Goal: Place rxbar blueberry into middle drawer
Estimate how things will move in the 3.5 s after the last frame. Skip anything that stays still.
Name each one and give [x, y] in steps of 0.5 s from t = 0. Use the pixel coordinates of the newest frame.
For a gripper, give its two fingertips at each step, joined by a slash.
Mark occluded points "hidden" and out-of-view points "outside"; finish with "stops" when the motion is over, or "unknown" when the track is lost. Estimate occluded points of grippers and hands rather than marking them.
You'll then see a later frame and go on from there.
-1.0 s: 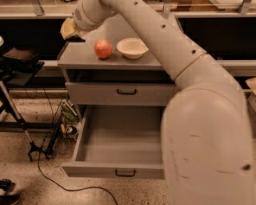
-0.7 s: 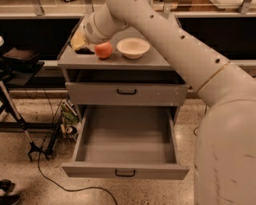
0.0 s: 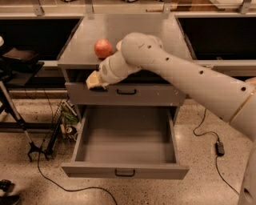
dark blue rxbar snack bar: [99, 88] [105, 112] [111, 137] [114, 141] [118, 138] [118, 141] [119, 149] [119, 155]
robot gripper: [94, 87]/[100, 86] [101, 111]/[107, 111] [108, 135]/[113, 136] [110, 139]/[115, 140] [114, 136]/[120, 137] [112, 134]/[122, 137] [106, 132]/[129, 136] [102, 130]/[133, 136]

